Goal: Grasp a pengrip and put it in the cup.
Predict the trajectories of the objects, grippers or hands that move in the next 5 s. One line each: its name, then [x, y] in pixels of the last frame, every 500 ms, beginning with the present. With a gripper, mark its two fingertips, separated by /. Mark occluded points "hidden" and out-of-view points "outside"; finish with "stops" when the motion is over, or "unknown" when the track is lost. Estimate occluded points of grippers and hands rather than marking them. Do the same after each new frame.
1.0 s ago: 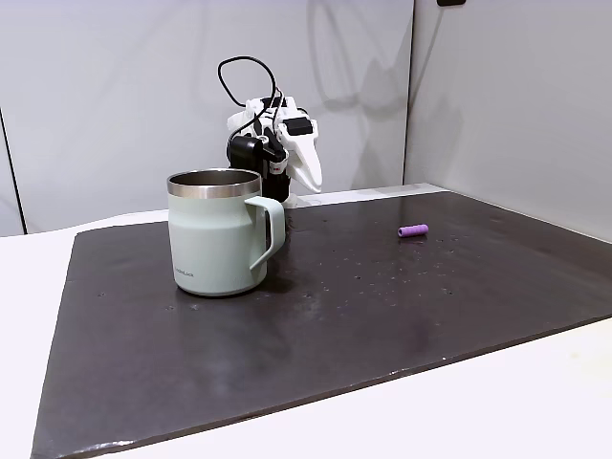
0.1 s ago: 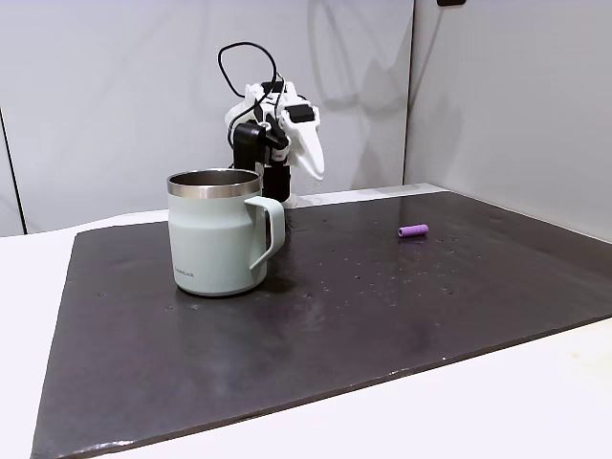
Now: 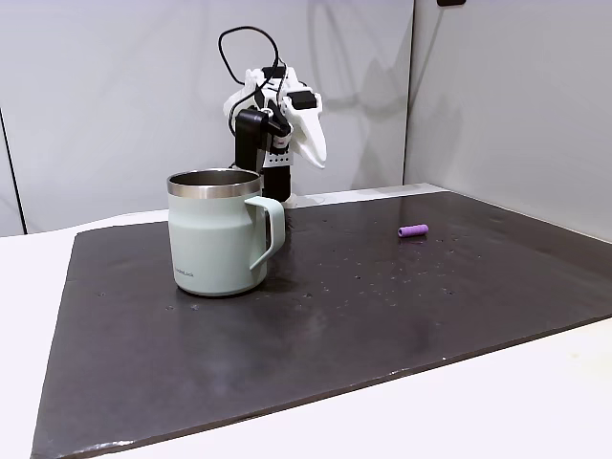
purple pen grip: [413, 230] [413, 230] [413, 230] [413, 230] [413, 230] [413, 230] [413, 230] [412, 229] [424, 174] [405, 134] [315, 112]
white robot gripper: [323, 161]/[322, 168] [355, 141]/[344, 149] [389, 160]/[373, 163] [412, 192]/[390, 188] [419, 216]/[398, 208] [422, 229]/[401, 218] [421, 242]/[402, 230] [414, 234]/[405, 229] [426, 177]/[419, 173] [406, 136]/[400, 133] [315, 112]/[312, 112]

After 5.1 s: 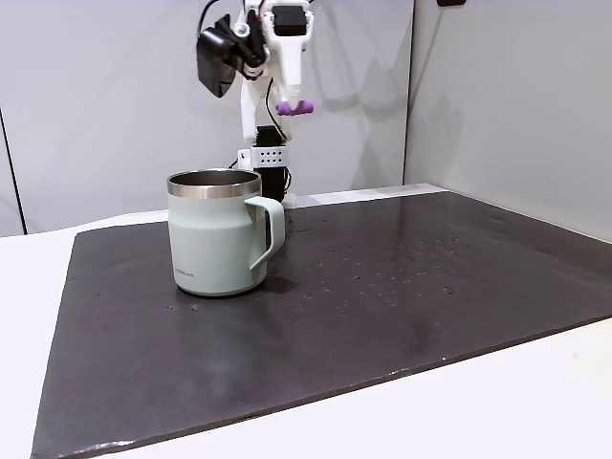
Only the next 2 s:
purple pen grip: [295, 108] [224, 108] [200, 132] [208, 146] hidden
white robot gripper: [294, 108]/[292, 109] [221, 109]/[224, 110] [196, 134]/[200, 134] [200, 140]/[207, 145] [195, 120]/[212, 154]

